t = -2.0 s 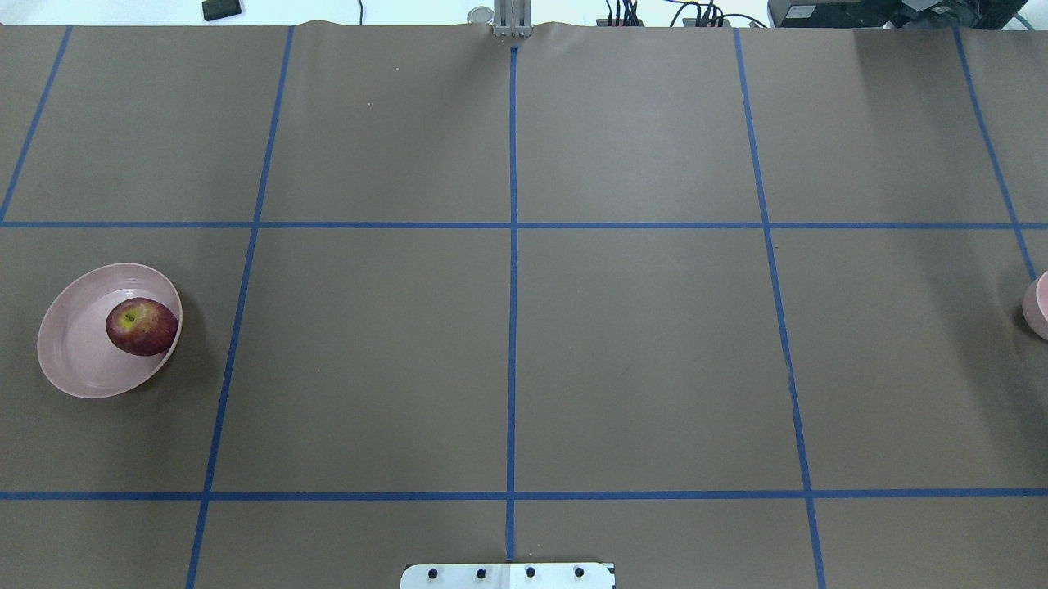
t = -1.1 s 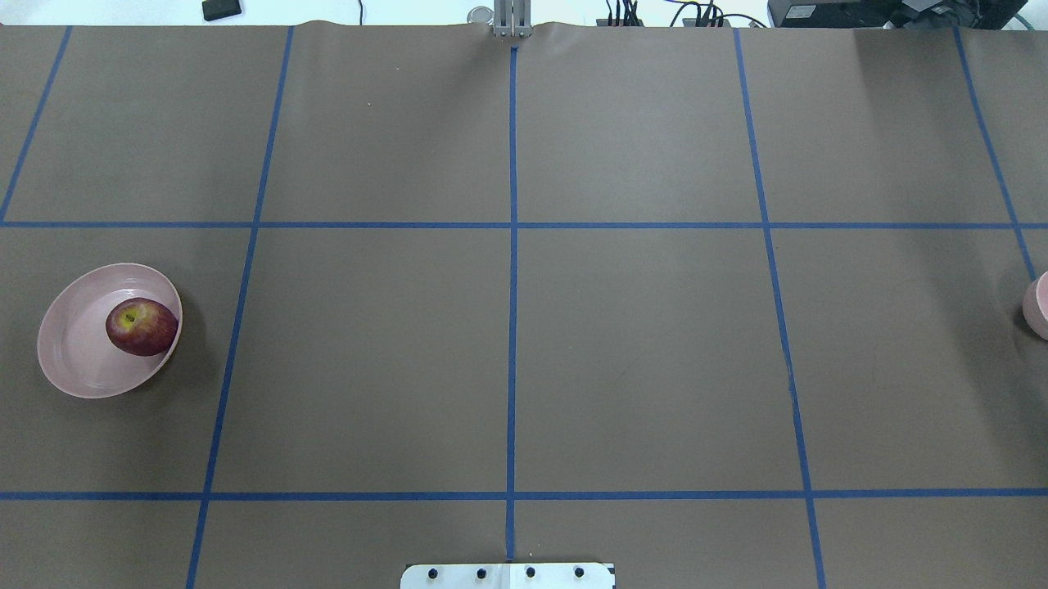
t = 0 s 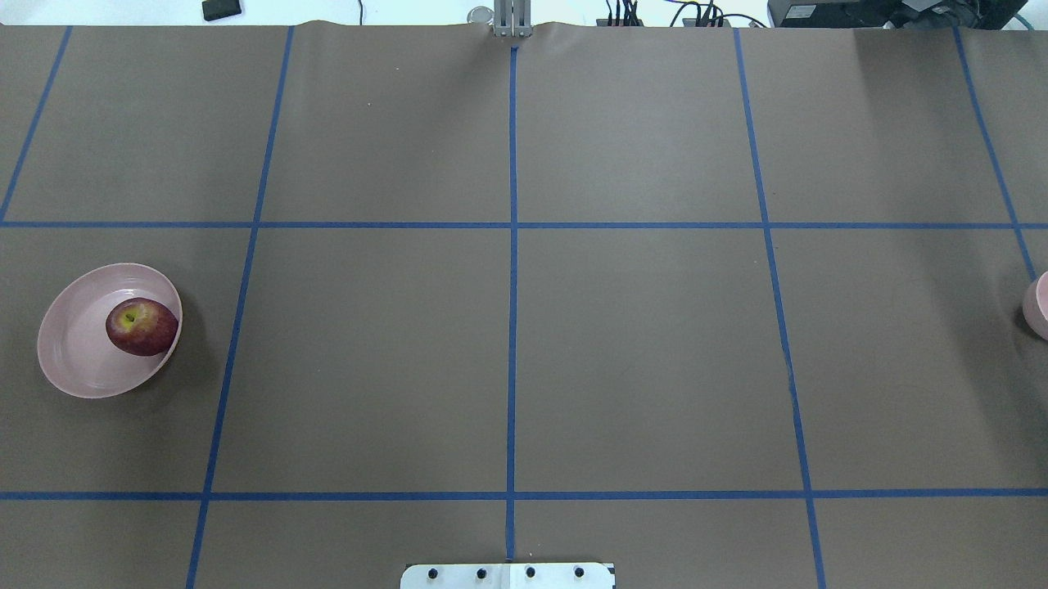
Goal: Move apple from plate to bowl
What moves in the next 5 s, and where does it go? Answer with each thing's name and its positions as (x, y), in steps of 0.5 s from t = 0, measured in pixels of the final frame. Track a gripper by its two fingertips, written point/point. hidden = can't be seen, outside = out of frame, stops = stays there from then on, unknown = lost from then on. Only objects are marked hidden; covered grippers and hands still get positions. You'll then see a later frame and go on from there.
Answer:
small pink bowl: (1046, 308) (1046, 308) (1046, 308) (1046, 308) (1046, 308) (1046, 308) (1046, 308) (1046, 282) (1010, 226) (952, 168) (884, 159)
robot's left gripper: outside outside outside outside outside outside outside outside outside outside (39, 262)/(105, 259)
robot's right gripper: outside outside outside outside outside outside outside outside (1046, 220)/outside (981, 171)/(983, 171) (917, 161)/(919, 161)

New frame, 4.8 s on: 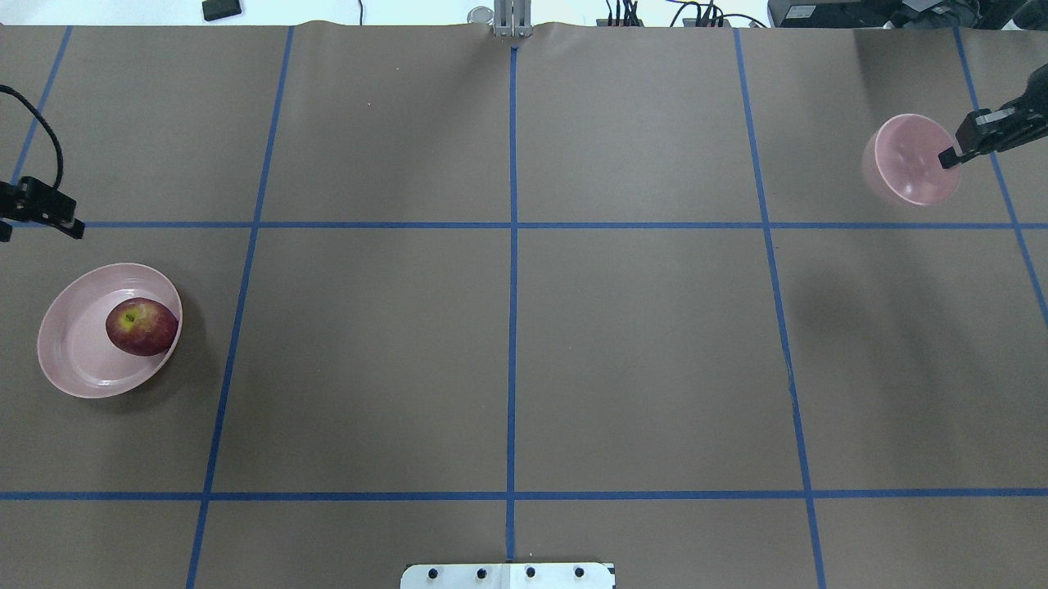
red apple: (142, 327) (142, 327) (142, 327) (142, 327) (142, 327) (145, 327) (142, 318) (147, 299) (154, 283) (158, 281) (185, 272)
small pink bowl: (912, 160) (833, 156) (782, 164) (749, 174) (731, 184) (694, 204) (639, 236) (575, 257) (524, 262) (507, 249) (504, 245)
robot's left gripper: (2, 231)/(69, 230) (80, 305)/(143, 298) (97, 324)/(160, 318) (96, 325)/(159, 318) (108, 328)/(169, 322) (115, 332)/(175, 327) (120, 328)/(170, 324) (108, 303)/(164, 296) (124, 287)/(182, 279) (127, 286)/(185, 278) (138, 281)/(195, 273)
robot's right gripper: (943, 163)/(945, 163) (865, 162)/(868, 162) (811, 171)/(813, 171) (780, 184)/(783, 185) (765, 193)/(768, 194) (730, 215)/(733, 215) (680, 240)/(682, 241) (617, 281)/(620, 282) (560, 265)/(562, 265) (545, 253)/(547, 253) (535, 241)/(552, 242)

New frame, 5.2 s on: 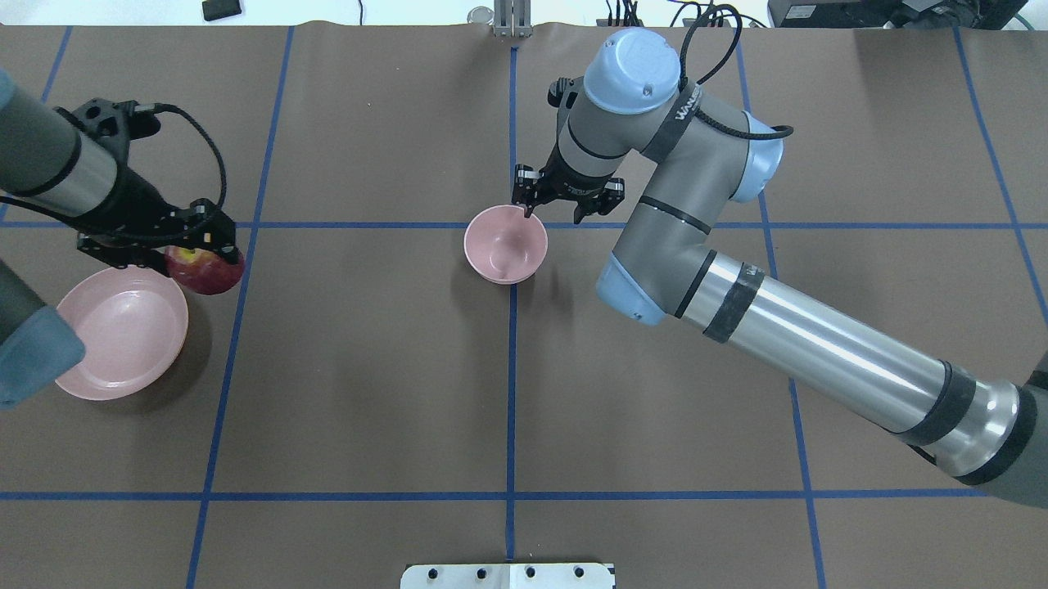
red apple: (205, 265) (359, 236) (449, 224) (491, 223) (500, 232) (503, 242) (512, 246) (501, 250) stops
robot's left gripper: (174, 271)/(231, 261) (346, 249)/(400, 229) (446, 224)/(498, 203) (470, 231)/(519, 212) (478, 251)/(526, 234) (480, 257)/(527, 241) (475, 251)/(531, 233) (435, 202)/(497, 189) (229, 147)/(300, 146) outside/(13, 135) outside
robot's right gripper: (530, 214)/(572, 220) (586, 155)/(645, 166) (696, 144)/(758, 147) (761, 137)/(822, 139) (806, 136)/(867, 134) (832, 137)/(893, 133) (856, 144)/(916, 139) (934, 167)/(994, 158) (1001, 163)/outside outside outside

